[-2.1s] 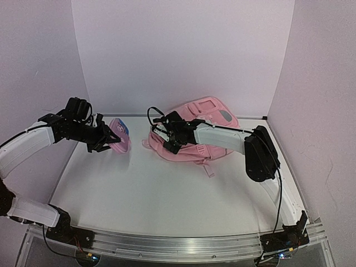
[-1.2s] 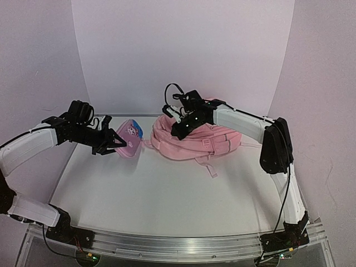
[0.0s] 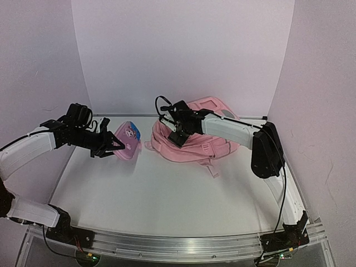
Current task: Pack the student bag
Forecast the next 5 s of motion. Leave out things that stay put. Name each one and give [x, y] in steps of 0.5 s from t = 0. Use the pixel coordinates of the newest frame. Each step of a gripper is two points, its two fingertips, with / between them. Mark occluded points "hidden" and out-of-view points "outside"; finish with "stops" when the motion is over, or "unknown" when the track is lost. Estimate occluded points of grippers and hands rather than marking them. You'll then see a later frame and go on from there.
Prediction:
pink cartoon pencil case: [127, 141] [131, 142] [142, 144] [161, 147] [177, 148] [171, 139] [178, 132] [183, 132] [185, 132] stops
left gripper: [125, 147]/[116, 154] [129, 148]/[120, 155] [136, 149]/[127, 156] [152, 151]/[144, 158] [165, 151]/[158, 159] [160, 142]/[155, 150] [174, 132]/[168, 140] [180, 132]/[173, 140] [182, 134]/[176, 141] [181, 138]/[176, 142] [171, 143]/[159, 148]
right gripper: [168, 138]/[179, 147] [169, 132]/[179, 141] [172, 120]/[180, 130] [174, 117]/[181, 128] [176, 115]/[181, 126] [176, 115]/[182, 125] [173, 116]/[179, 122] [172, 116]/[178, 121] [172, 116]/[178, 121] [172, 118]/[178, 122] [180, 126]/[186, 129]

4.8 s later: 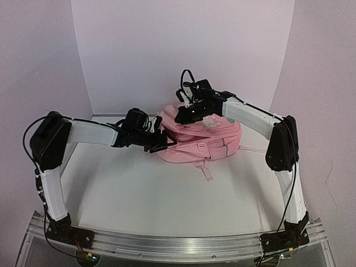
pink backpack: [198, 133] [201, 142] [208, 140] [213, 138] [217, 142] [205, 144] [197, 142] [196, 141] [195, 141] [193, 142] [188, 144]
left gripper: [177, 143]/[167, 148] [159, 144]/[144, 148] [165, 141]/[150, 145] [178, 136]/[168, 142] [185, 148]/[180, 150] [175, 154]/[172, 155] [178, 157]/[175, 159] [180, 158]/[176, 160] [179, 158]/[175, 161] [174, 157]/[170, 159] [161, 155]/[157, 157]
right gripper: [174, 121]/[180, 125] [192, 137]/[197, 139] [210, 139]/[215, 141] [219, 141]/[224, 143] [224, 146]/[228, 147] [214, 146]/[220, 149] [210, 140]/[221, 146] [200, 158]/[210, 162] [205, 159]/[210, 163] [212, 157]/[217, 160] [215, 156]/[220, 160]

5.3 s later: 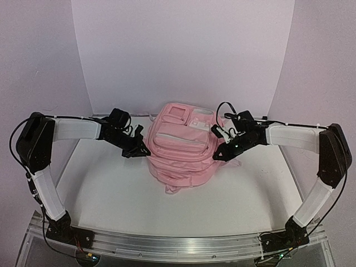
pink backpack: [185, 145] [181, 146] [177, 147] [177, 148] [176, 148] [176, 149] [176, 153] [180, 161] [184, 169] [186, 175] [184, 175]
left gripper: [151, 154]/[147, 156] [163, 159]/[159, 161] [175, 164]/[171, 166] [174, 164]/[170, 167] [172, 164]/[167, 167] [181, 160]/[173, 164] [195, 156]/[182, 159] [181, 160]/[169, 163] [168, 164]/[156, 167] [160, 170]/[148, 173] [150, 145]/[132, 152]
right gripper: [213, 158]/[217, 160] [204, 158]/[208, 160] [196, 159]/[200, 161] [198, 154]/[202, 156] [202, 149]/[207, 150] [207, 142]/[215, 142] [211, 139]/[226, 139] [213, 150]/[227, 151] [214, 162]/[228, 164] [213, 165]/[227, 167] [212, 140]/[226, 143]

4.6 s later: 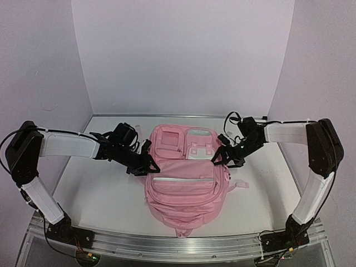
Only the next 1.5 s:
left gripper: [160, 171]/[147, 174] [148, 141]/[130, 148] [113, 116]/[93, 123] [102, 140]/[82, 148]
right gripper: [212, 164]/[227, 166] [212, 136]/[226, 139] [247, 102]/[262, 107] [258, 125]/[273, 129]

